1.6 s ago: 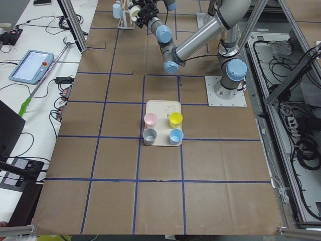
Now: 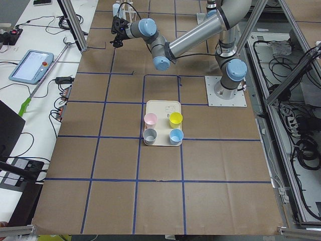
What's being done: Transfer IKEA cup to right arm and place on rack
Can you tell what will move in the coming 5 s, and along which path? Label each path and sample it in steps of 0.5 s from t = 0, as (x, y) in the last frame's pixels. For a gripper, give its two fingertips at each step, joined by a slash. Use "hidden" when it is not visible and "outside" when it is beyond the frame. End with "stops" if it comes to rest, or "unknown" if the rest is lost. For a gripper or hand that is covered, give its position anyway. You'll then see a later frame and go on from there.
robot's left gripper: (111, 42)/(114, 27) (119, 53)/(118, 41) (131, 50)/(131, 40) (137, 44)/(138, 34) (143, 43)/(144, 33) (150, 45)/(150, 34) stops

